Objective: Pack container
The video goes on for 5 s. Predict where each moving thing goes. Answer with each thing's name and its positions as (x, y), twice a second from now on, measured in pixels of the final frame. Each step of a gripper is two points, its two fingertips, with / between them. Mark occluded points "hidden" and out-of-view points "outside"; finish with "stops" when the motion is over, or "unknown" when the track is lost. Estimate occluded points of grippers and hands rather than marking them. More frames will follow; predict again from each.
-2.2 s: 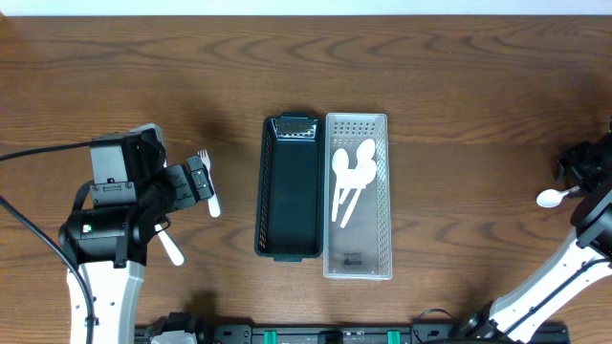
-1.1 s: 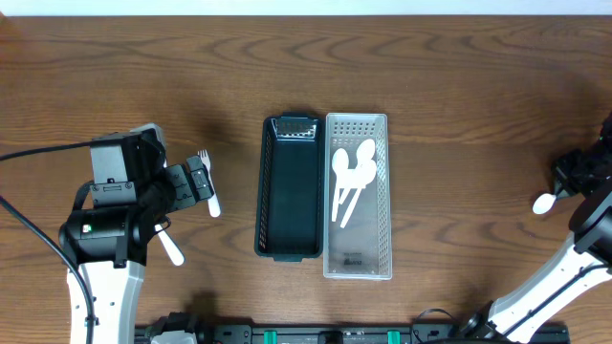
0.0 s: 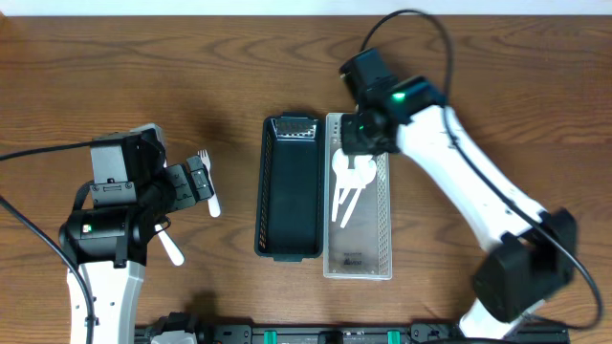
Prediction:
white plastic spoon: (357, 159) (356, 176) stops
white plastic fork: (208, 183) (208, 183) (208, 183) (208, 183) (208, 183) (208, 183) (208, 183) (213, 172) (255, 170) (283, 191) (284, 202)
robot's left gripper: (155, 185)/(204, 170) (155, 185)/(204, 170) (148, 147)/(199, 132) (178, 156)/(219, 142) (184, 167)/(223, 155) (185, 170)/(220, 159) (196, 167)/(209, 163) (200, 167)/(208, 165) (255, 118)/(265, 118) (291, 167)/(303, 169) (238, 139)/(281, 139)
robot's right gripper: (358, 144)/(358, 144) (345, 160)/(353, 160) (420, 90)/(452, 96) (463, 97)/(503, 104) (463, 100)/(503, 106) stops

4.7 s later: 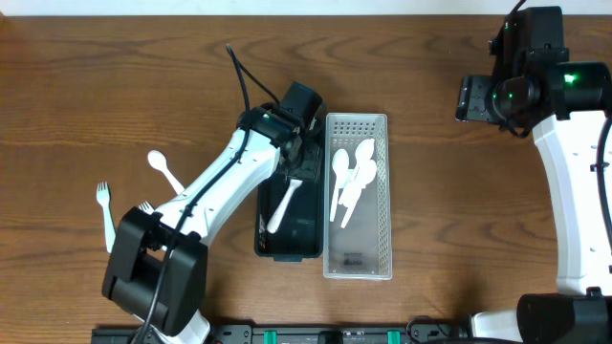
white plastic spoon: (171, 178) (171, 178) (171, 178) (171, 178) (171, 178) (171, 178) (185, 179) (247, 181) (285, 191) (295, 207) (296, 208)
robot's left gripper: (281, 166)/(311, 170) (172, 126)/(218, 114) (131, 160)/(168, 138) (142, 170)/(175, 148) (148, 166)/(171, 150) (153, 164)/(167, 155) (155, 159)/(166, 152) (243, 115)/(257, 113) (283, 168)/(296, 169) (242, 148)/(277, 147) (110, 181)/(148, 156)

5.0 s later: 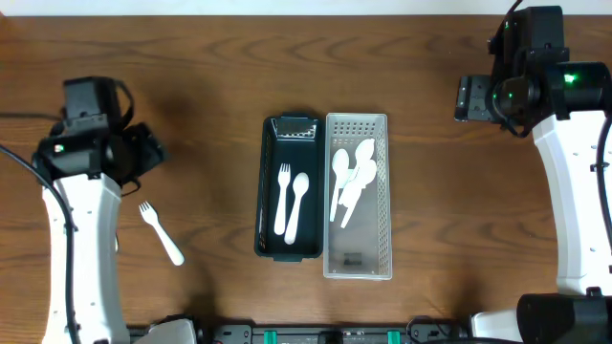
white plastic fork: (162, 233) (162, 233) (162, 233) (165, 232) (169, 229) (169, 229) (150, 220) hidden (133, 179) stops
robot's left gripper: (110, 181)/(148, 156) (138, 234)/(166, 208) (144, 231)/(171, 205) (154, 221)/(166, 210) (157, 219)/(162, 214) (157, 219)/(162, 214) (156, 215)/(162, 210) (177, 154)/(178, 153) (137, 167)/(153, 158) (133, 180)/(147, 165) (136, 178)/(148, 157)
robot's right gripper: (461, 101)/(506, 105) (461, 102)/(506, 105) (462, 104)/(507, 107) (462, 104)/(508, 107) (462, 104)/(508, 107) (462, 108)/(509, 112) (462, 109)/(510, 112) (462, 109)/(510, 112) (462, 111)/(510, 114) (460, 113)/(512, 116) (459, 117)/(513, 118)

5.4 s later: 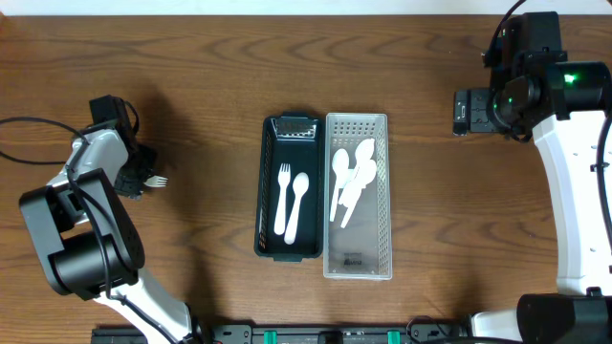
white plastic fork: (133, 179) (133, 179) (132, 179) (146, 168) (184, 139) (218, 140) (249, 161) (274, 178) stops
robot's left gripper: (133, 193)/(143, 168) (133, 193)/(142, 170) (137, 185)/(140, 179) (139, 183)/(140, 180) (160, 136)/(162, 134) (262, 148)/(265, 147) (271, 174)/(278, 173) (253, 159)/(277, 160) (79, 150)/(108, 135) (78, 190)/(101, 175) (85, 199)/(117, 183)

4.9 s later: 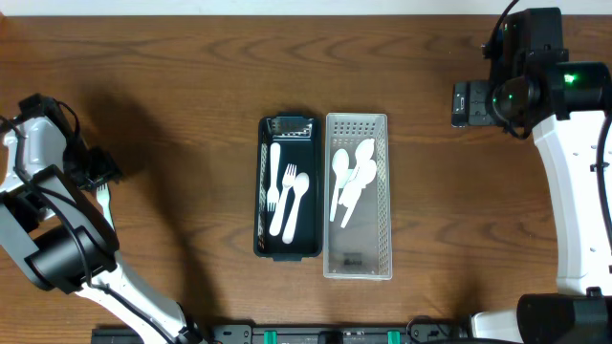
pale mint plastic fork: (107, 217) (107, 217) (107, 217) (108, 217) (109, 217) (124, 202) (143, 183) (214, 171) (270, 180) (281, 191) (283, 194)
robot's left gripper: (86, 198)/(116, 183) (82, 207)/(115, 191) (85, 202)/(118, 190) (91, 202)/(122, 191) (101, 199)/(116, 193) (104, 198)/(113, 194) (120, 184)/(129, 181) (227, 131)/(237, 131) (276, 157)/(285, 158) (264, 151)/(300, 157) (168, 93)/(221, 88)
robot's right gripper: (457, 107)/(510, 108) (457, 107)/(510, 108) (457, 107)/(510, 108) (457, 108)/(510, 108) (457, 109)/(510, 109) (457, 109)/(510, 109) (457, 109)/(510, 109) (457, 108)/(510, 108) (457, 109)/(511, 109) (457, 105)/(511, 105) (444, 58)/(499, 55)

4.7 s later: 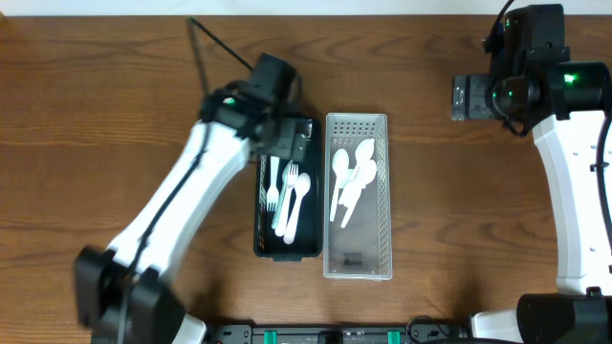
robot's left gripper: (242, 130)/(290, 138) (140, 89)/(193, 80) (121, 116)/(179, 104) (133, 190)/(189, 178) (138, 218)/(192, 208) stops
robot's right gripper: (456, 95)/(510, 95) (438, 50)/(490, 48) (471, 71)/(529, 76) (465, 189)/(522, 195) (457, 237)/(512, 242) (461, 237)/(516, 242) (455, 215)/(510, 218) (439, 192)/(493, 186) stops

